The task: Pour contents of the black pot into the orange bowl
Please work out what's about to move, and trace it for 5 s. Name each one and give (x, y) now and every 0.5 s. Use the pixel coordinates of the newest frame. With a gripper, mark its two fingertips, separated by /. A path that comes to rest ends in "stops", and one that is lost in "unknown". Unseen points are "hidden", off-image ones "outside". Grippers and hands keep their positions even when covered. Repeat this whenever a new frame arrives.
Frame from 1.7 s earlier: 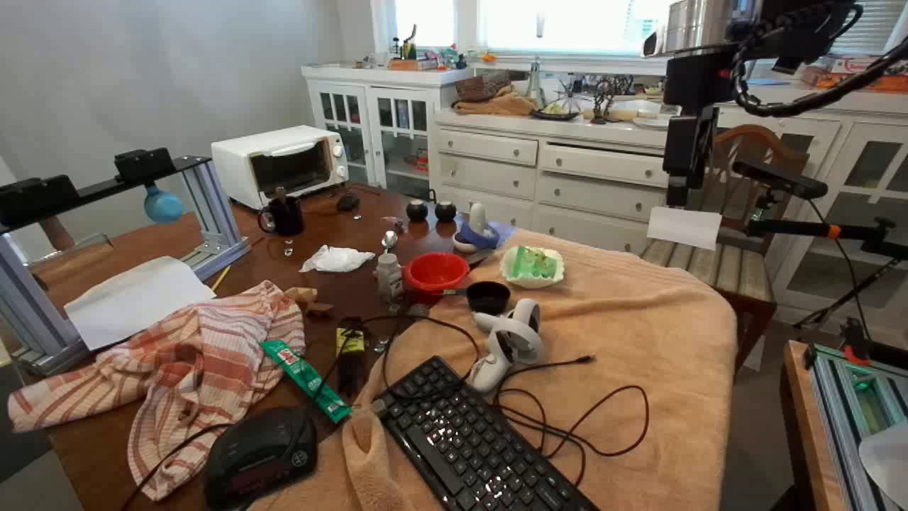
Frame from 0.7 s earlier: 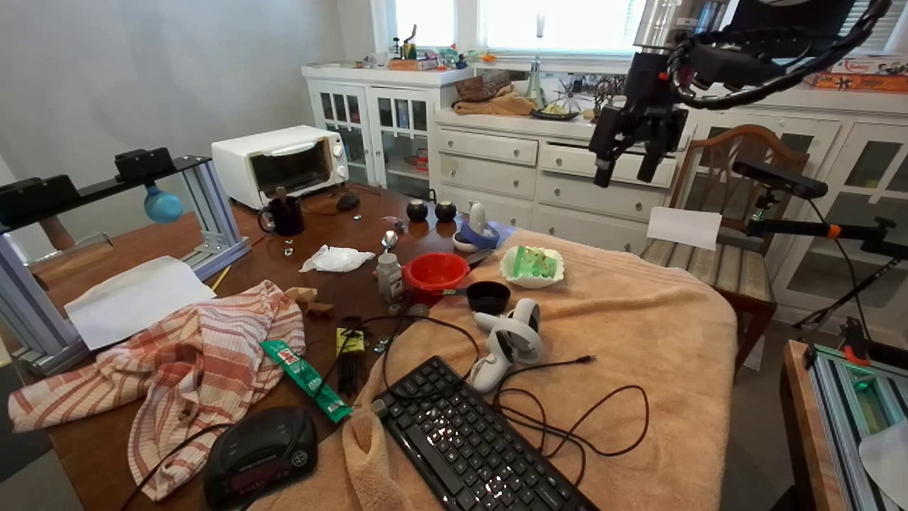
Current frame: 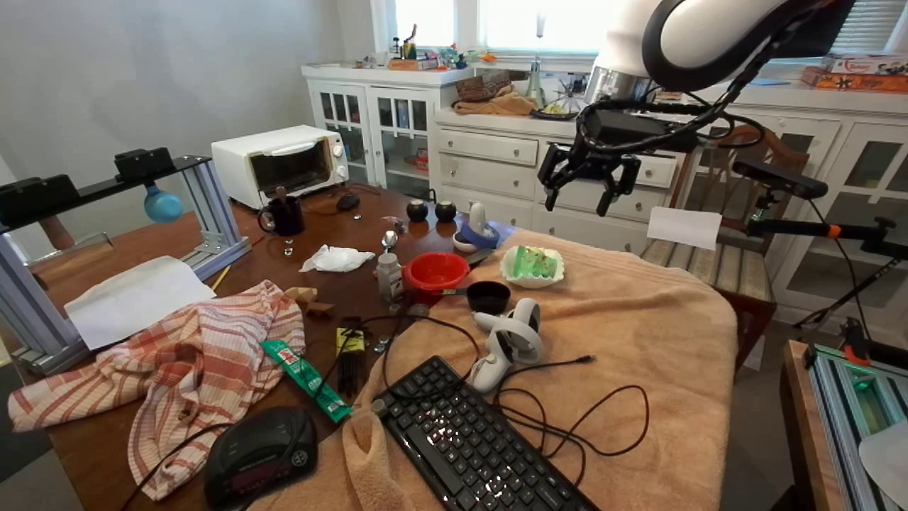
gripper: (598, 214)/(551, 210) (596, 218)/(549, 214) (565, 250)/(523, 249) (524, 267)/(484, 268) (522, 279)/(482, 281) (523, 278)/(484, 280) (525, 292)/(486, 296) (524, 295)/(487, 299) (513, 299)/(497, 301) (502, 299)/(500, 299) (499, 298)/(497, 298)

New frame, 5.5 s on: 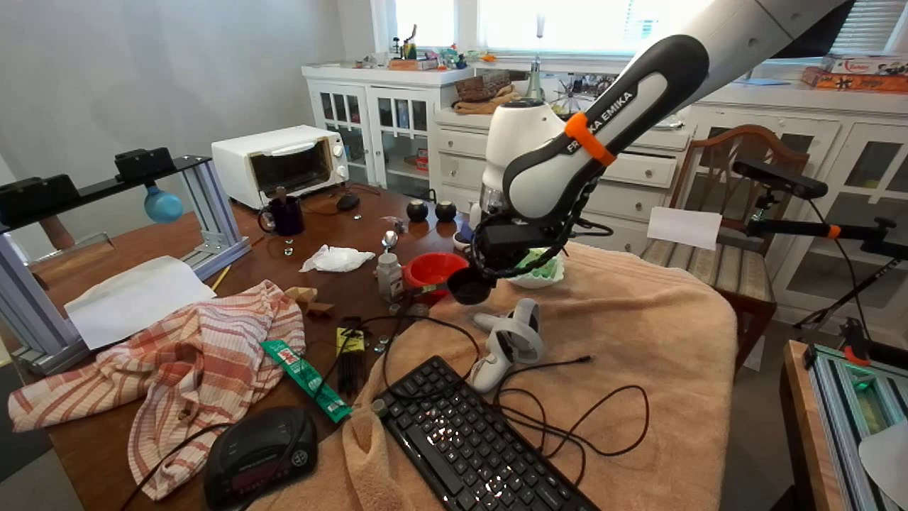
small black pot with handle: (467, 287) (468, 254) (469, 229) (467, 224) (467, 219) (456, 215) (441, 223) (437, 225) (433, 228) (432, 234) (439, 236)
gripper: (491, 286)/(489, 286) (496, 254)/(494, 254) (491, 226)/(489, 226) (491, 226)/(489, 226) (490, 220)/(487, 220) (480, 216)/(478, 216) (462, 220)/(460, 220) (454, 221)/(452, 222) (455, 221)/(453, 222) (452, 231)/(450, 231) (460, 231)/(458, 232)

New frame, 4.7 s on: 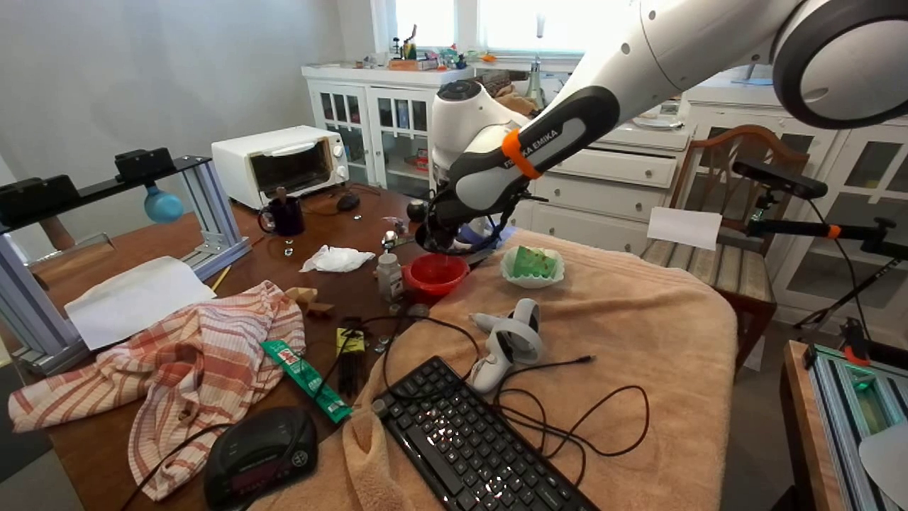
small black pot with handle: (433, 237) (442, 236) (450, 237) (460, 236) hidden hidden hidden hidden hidden (475, 238) (476, 240)
gripper: (454, 233)/(452, 233) (461, 229)/(459, 230) (470, 229)/(468, 230) (484, 219)/(482, 220) (481, 216)/(479, 217) (474, 217)/(472, 218) (460, 216)/(459, 217) (458, 216)/(457, 217) (454, 217)/(452, 218) (461, 210)/(460, 211) (464, 210)/(463, 211)

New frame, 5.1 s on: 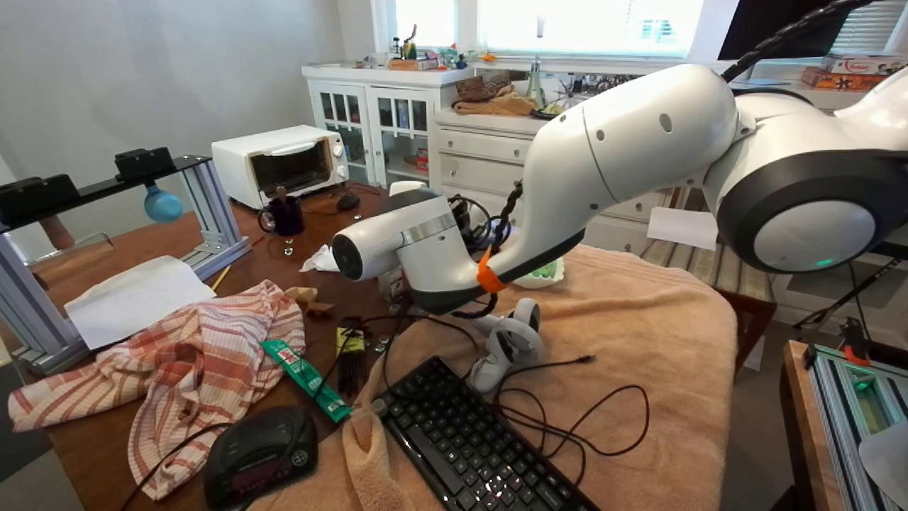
small black pot with handle: (477, 240) (468, 238) (453, 238) (447, 237) (442, 232) (437, 230) (433, 230) stops
gripper: (463, 209)/(462, 210) (455, 205)/(454, 206) (451, 209)/(450, 210) (450, 207)/(449, 209) (448, 199)/(448, 201) (443, 190)/(443, 192) (435, 185)/(435, 187) (431, 185)/(431, 187) stops

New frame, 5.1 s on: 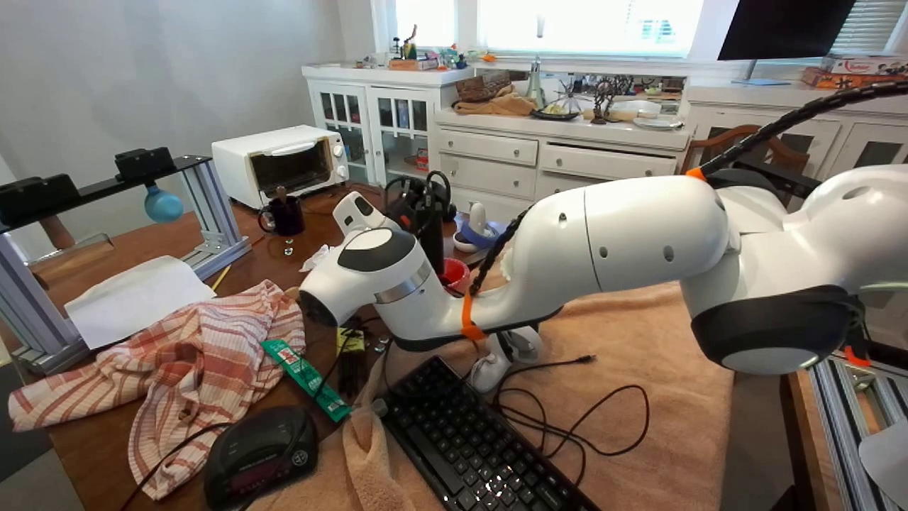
small black pot with handle: (428, 230) (434, 228) (434, 228) (430, 229) hidden hidden (336, 225) (326, 228) (318, 235) (309, 244) (303, 254)
gripper: (431, 181)/(431, 183) (449, 190)/(448, 192) (452, 193)/(451, 195) (435, 196)/(434, 197) (410, 201)/(408, 201) (383, 212)/(381, 212) (358, 226)/(356, 226) (354, 228)/(352, 228) (345, 234)/(342, 234) (343, 242)/(341, 242) (335, 253)/(333, 254)

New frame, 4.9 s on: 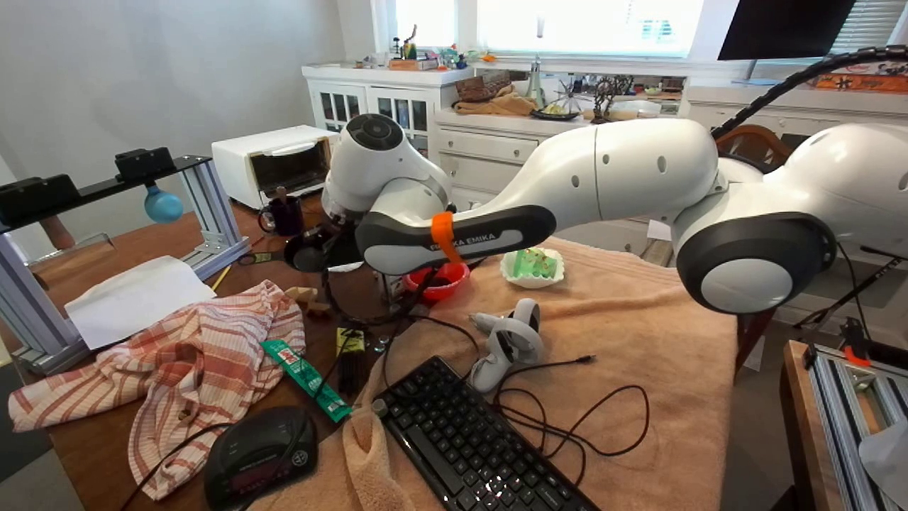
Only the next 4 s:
small black pot with handle: (302, 253) (310, 259) (313, 259) (320, 277) (337, 293) (335, 298) (334, 303) stops
gripper: (333, 251)/(331, 251) (341, 255)/(338, 256) (343, 254)/(340, 255) (351, 277)/(349, 277) (369, 289)/(367, 290) (368, 298)/(366, 298) (361, 304)/(358, 304) (371, 305)/(344, 306) (368, 285)/(325, 288)

